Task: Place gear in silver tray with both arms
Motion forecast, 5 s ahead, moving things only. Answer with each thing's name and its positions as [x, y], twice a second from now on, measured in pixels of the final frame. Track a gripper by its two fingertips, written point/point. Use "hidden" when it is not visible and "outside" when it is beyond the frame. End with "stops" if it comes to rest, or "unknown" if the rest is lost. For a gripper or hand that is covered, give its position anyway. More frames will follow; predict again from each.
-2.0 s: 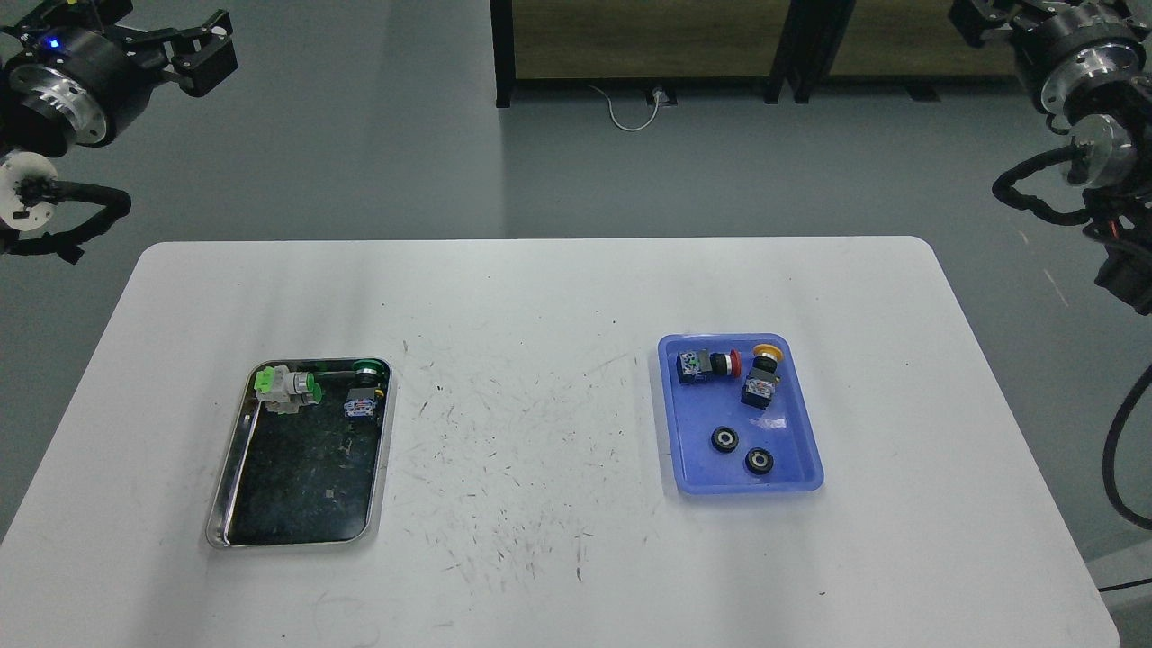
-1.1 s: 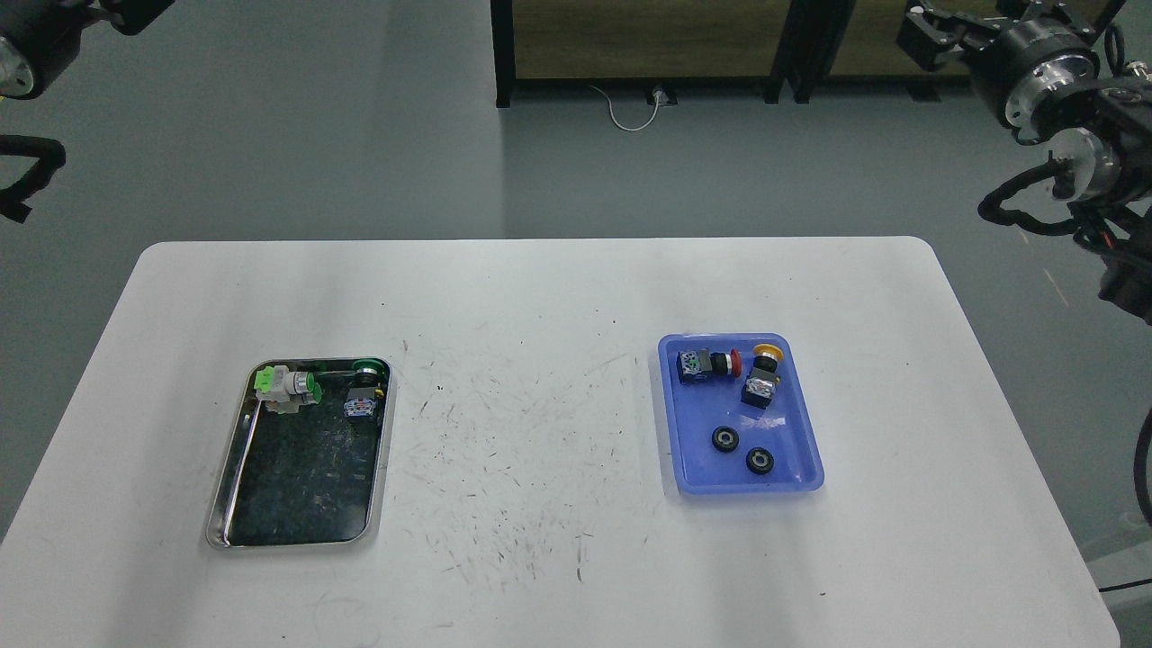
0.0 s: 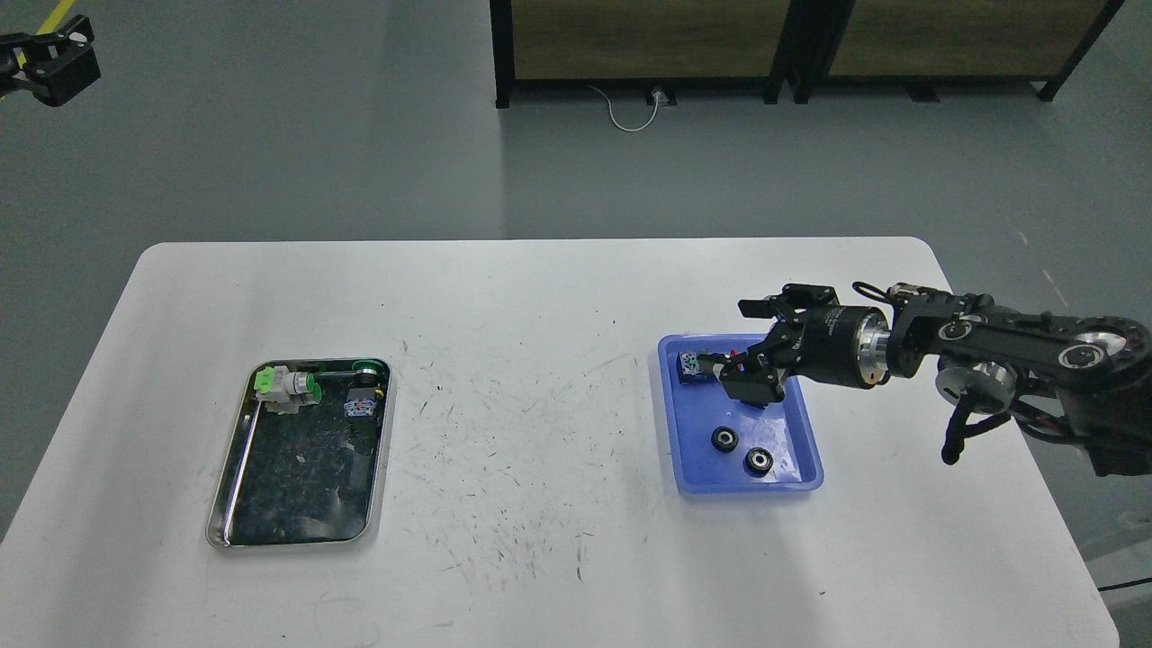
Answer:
small black gear: [724, 439] [724, 439] [724, 439] [724, 439] [724, 439] [725, 439] [728, 439] [678, 439] [590, 438] [519, 448] [518, 434]
robot's left gripper: outside/[54, 70] outside/[32, 74] outside/[23, 73] outside/[8, 67] outside/[6, 67] outside/[3, 67] outside/[1, 67] outside outside outside outside
robot's right gripper: [719, 279]/[744, 334] [731, 367]/[768, 413] [716, 389]/[754, 429] [716, 394]/[752, 432] [721, 391]/[751, 422] [712, 395]/[737, 420] [721, 405]/[736, 420] [729, 382]/[738, 393] [635, 361]/[645, 372] [495, 417]/[512, 426] [507, 373]/[545, 396]

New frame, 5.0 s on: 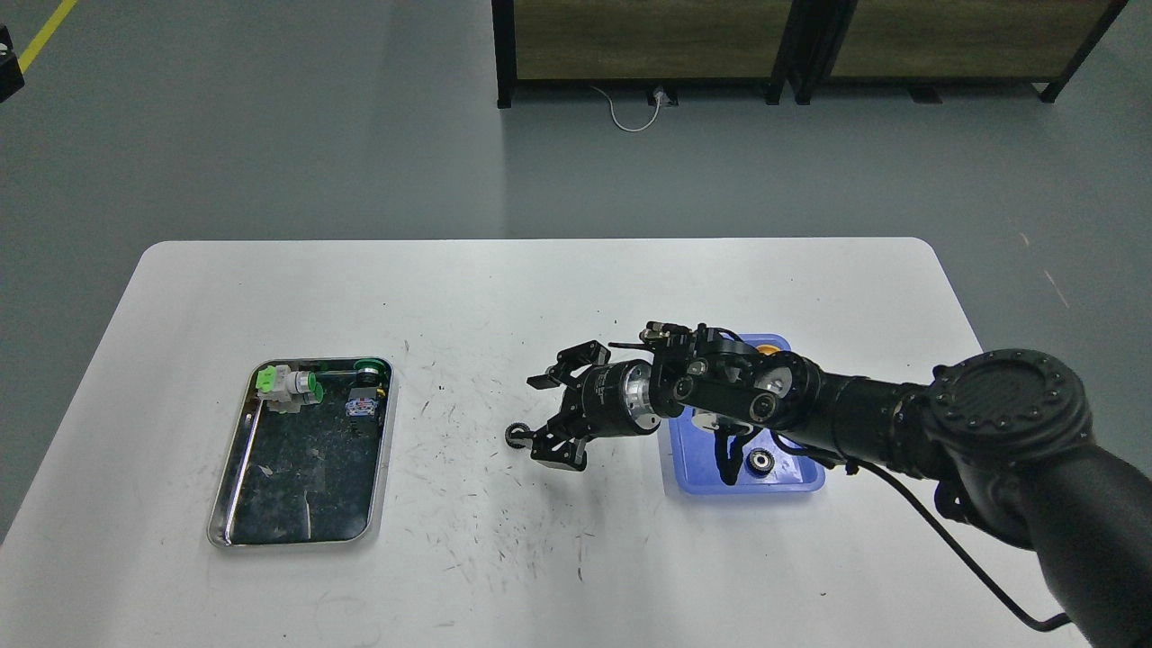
small black gear: [518, 434] [518, 434] [518, 434] [518, 434] [518, 434] [518, 434] [518, 434] [518, 434] [518, 434] [509, 422] [453, 356]
robot's left gripper: outside outside/[33, 87] [263, 98]/[256, 168] [463, 294]/[435, 341] [556, 374]/[525, 415] [552, 401]/[519, 442] [537, 405]/[508, 449] [534, 415]/[512, 453] [527, 421]/[514, 444] [529, 424]/[520, 439] [468, 347]/[459, 364]
robot's right gripper: [507, 372]/[546, 395] [518, 260]/[556, 297] [848, 40]/[849, 106] outside outside outside/[1036, 1] outside/[1035, 8] outside/[1025, 10] stops

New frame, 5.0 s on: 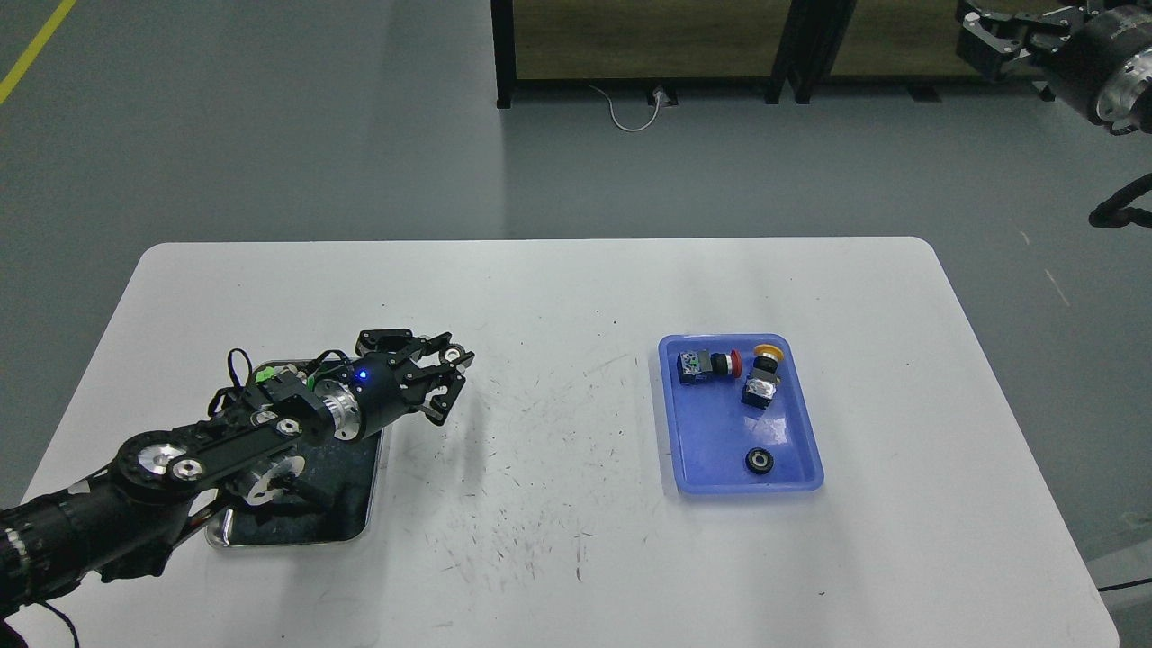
small black gear: [452, 355] [315, 378] [283, 450] [292, 463] [301, 476] stops
robot's left gripper: [465, 347]/[456, 363] [340, 363]/[331, 380] [293, 436]/[283, 455] [307, 453]/[296, 475] [310, 452]/[293, 486] [242, 307]/[232, 368] [163, 153]/[167, 225] [154, 144]/[156, 217] [136, 116]/[144, 191] [132, 118]/[140, 193] [125, 118]/[133, 193]
robot's right gripper: outside/[1026, 12] outside/[1028, 12] outside/[988, 15] outside/[970, 20] outside/[966, 23] outside/[930, 30] [807, 154]/[824, 219] [802, 318]/[832, 374] [769, 391]/[801, 439] [746, 398]/[775, 440] [747, 417]/[769, 448]

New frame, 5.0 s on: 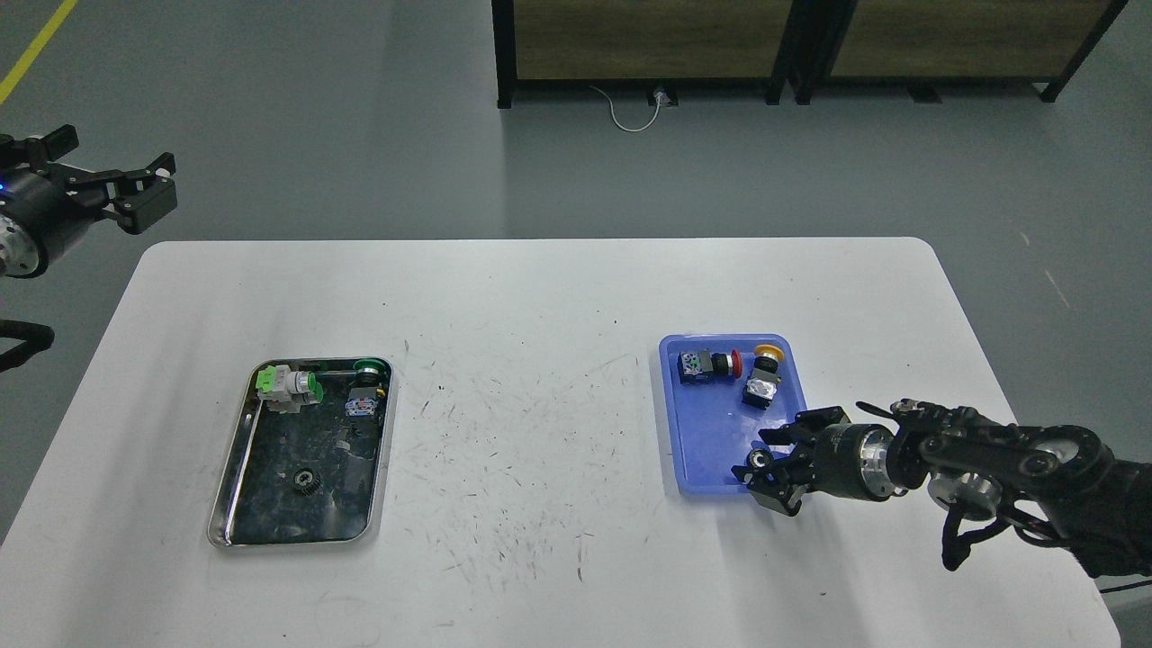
small black gear: [760, 461] [756, 459] [743, 375] [552, 426] [513, 443] [499, 464] stops
robot's left gripper: [125, 118]/[133, 193] [124, 117]/[132, 193] [124, 113]/[133, 189] [119, 107]/[127, 184] [112, 105]/[122, 182] [108, 104]/[119, 182] [222, 143]/[221, 212] [471, 295]/[446, 343] [512, 397]/[482, 442] [528, 429]/[497, 472] [511, 440]/[486, 476]
robot's right gripper: [747, 417]/[769, 448] [752, 429]/[761, 441] [751, 350]/[759, 364] [559, 388]/[572, 399] [490, 389]/[529, 415] [491, 323]/[530, 357] [727, 127]/[741, 182] outside/[952, 60] outside/[968, 63] stops

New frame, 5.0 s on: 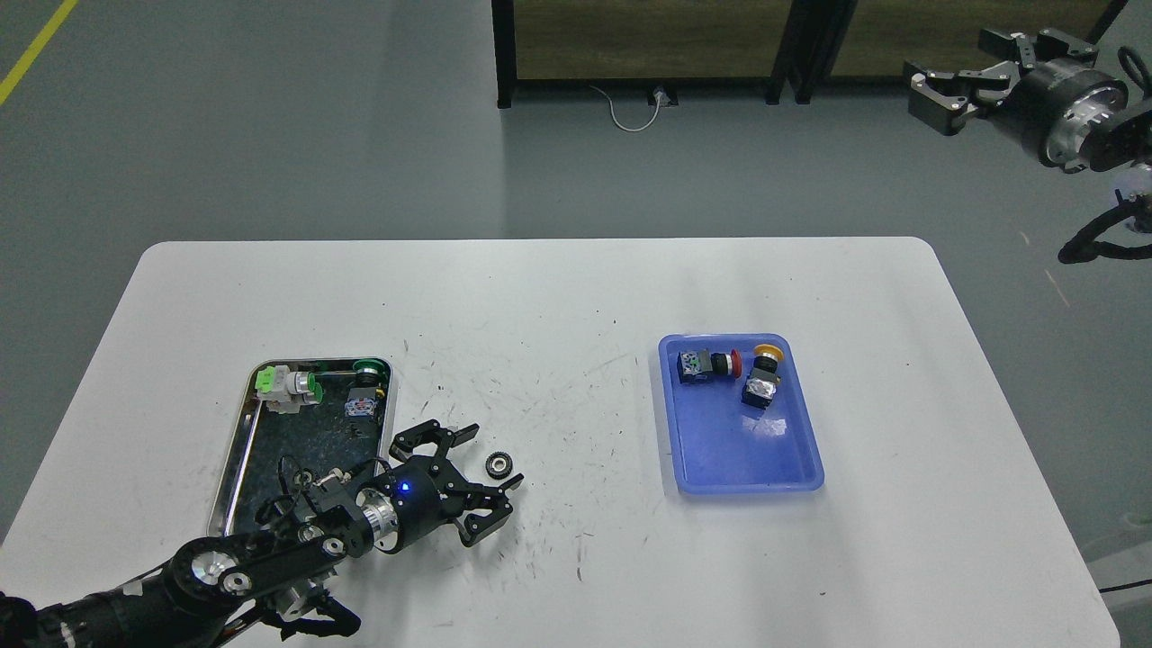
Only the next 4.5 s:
small black gear: [499, 464] [499, 464] [506, 454] [379, 377] [331, 423] [311, 428] [317, 447] stops
robot's left gripper: [510, 441]/[486, 476] [511, 457]/[495, 478] [514, 448]/[505, 459] [397, 371]/[389, 384] [338, 420]/[328, 435] [321, 418]/[307, 440] [315, 409]/[293, 449] [243, 240]/[234, 300] [188, 26]/[197, 107] outside/[190, 38]
robot's right gripper: outside/[967, 66] outside/[967, 63] outside/[968, 62] outside/[972, 57] outside/[941, 52] outside/[939, 46] outside/[932, 47] outside/[947, 29] outside outside

